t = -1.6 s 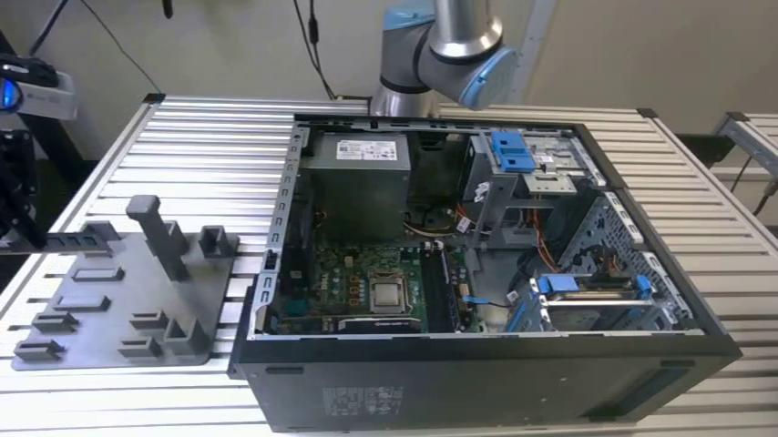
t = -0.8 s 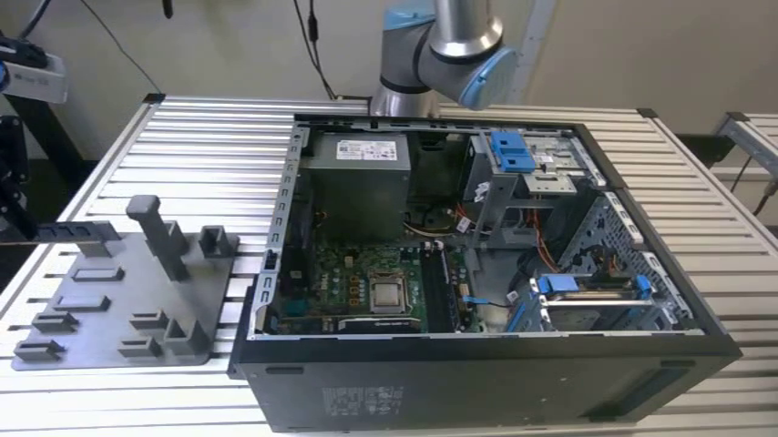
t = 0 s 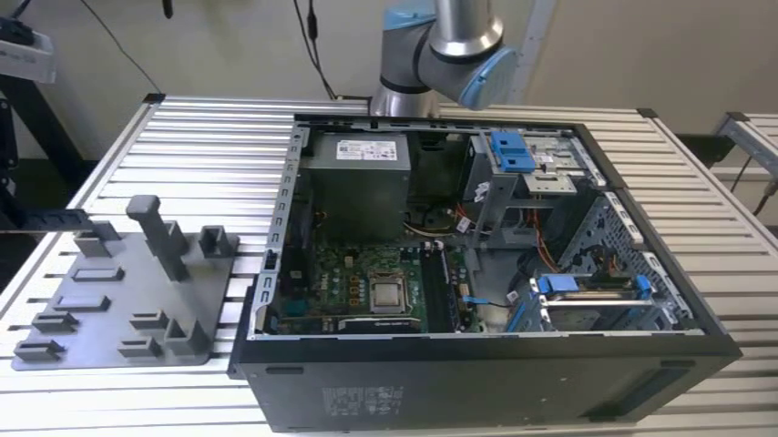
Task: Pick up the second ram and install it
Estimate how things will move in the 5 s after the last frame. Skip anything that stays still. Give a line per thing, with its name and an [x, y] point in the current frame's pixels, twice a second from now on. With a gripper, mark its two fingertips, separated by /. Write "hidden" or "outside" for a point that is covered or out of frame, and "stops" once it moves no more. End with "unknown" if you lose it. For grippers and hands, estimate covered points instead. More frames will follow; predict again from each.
RAM stick with white label: [12, 221] [5, 213] [0, 205] [0, 197] [0, 188] [0, 185] [0, 185] [0, 185] [4, 185] [15, 185] [26, 185]
gripper: [17, 226]/[14, 230] [10, 219]/[7, 223] [3, 211]/outside outside outside outside outside outside [12, 192]/[9, 196] [24, 192]/[21, 196] [36, 192]/[33, 196]

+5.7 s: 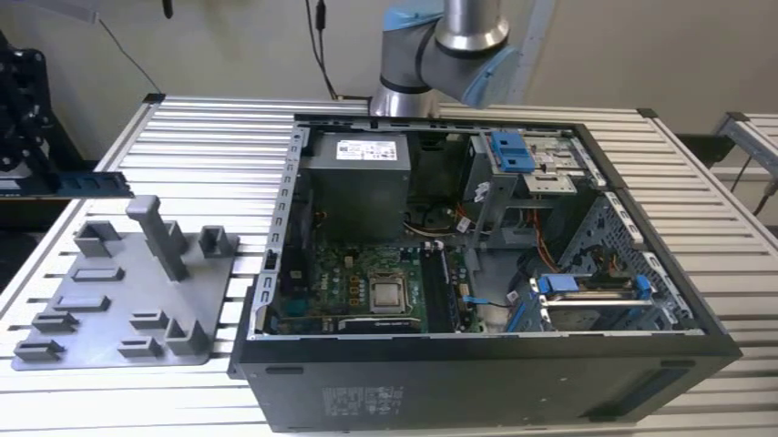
RAM stick with white label: [41, 185] [53, 185] [63, 185] [72, 185] [85, 186] [96, 186] [107, 186] [118, 186] [129, 186] [140, 186] [152, 186]
gripper: [51, 192]/[48, 196] [61, 192]/[59, 195] [71, 192]/[68, 195] [80, 191]/[78, 195] [93, 191]/[91, 195] [105, 191]/[103, 195] [116, 191]/[114, 195] [127, 191]/[125, 195] [138, 191]/[137, 194] [149, 191]/[147, 194] [161, 191]/[160, 194]

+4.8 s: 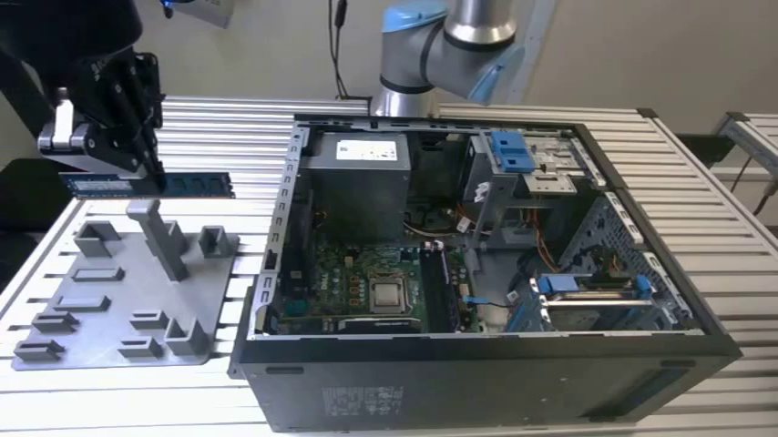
RAM stick with white label: [147, 186] [160, 186] [179, 186] [189, 186] [197, 186] [209, 186] [221, 186] [233, 186] [246, 186] [259, 186] [273, 186]
gripper: [156, 191]/[155, 194] [170, 190]/[169, 194] [188, 190]/[187, 194] [195, 190]/[194, 194] [203, 190]/[202, 193] [215, 189]/[214, 193] [228, 189]/[226, 193] [239, 189]/[238, 193] [251, 189]/[250, 192] [264, 189]/[264, 192] [278, 189]/[278, 192]

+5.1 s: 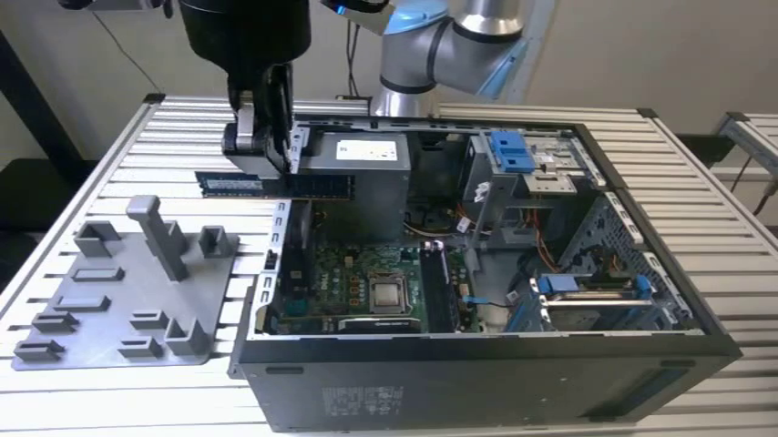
RAM stick with white label: [276, 186] [292, 186] [307, 186] [323, 186] [340, 186] [358, 186] [375, 186] [392, 186] [410, 186] [427, 186] [445, 186]
gripper: [281, 188]/[281, 192] [297, 188]/[296, 192] [312, 188]/[311, 192] [326, 188]/[326, 192] [341, 188]/[341, 191] [358, 188]/[358, 191] [377, 187]/[378, 191] [397, 187]/[398, 191] [416, 187]/[416, 190] [433, 187]/[433, 190] [448, 186]/[449, 190]

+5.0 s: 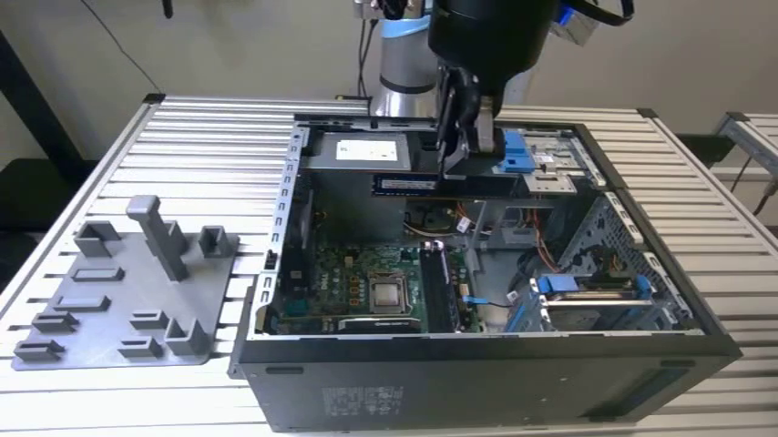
RAM stick with white label: [445, 186] [462, 187] [477, 186] [490, 186] [491, 183] [486, 176] [475, 164] [470, 157] stops
gripper: [448, 186]/[449, 190] [464, 186]/[465, 190] [480, 186]/[481, 189] [492, 186]/[493, 189] [492, 184]/[493, 188] [482, 174]/[483, 177] [471, 161]/[471, 164] [468, 154]/[469, 157] stops

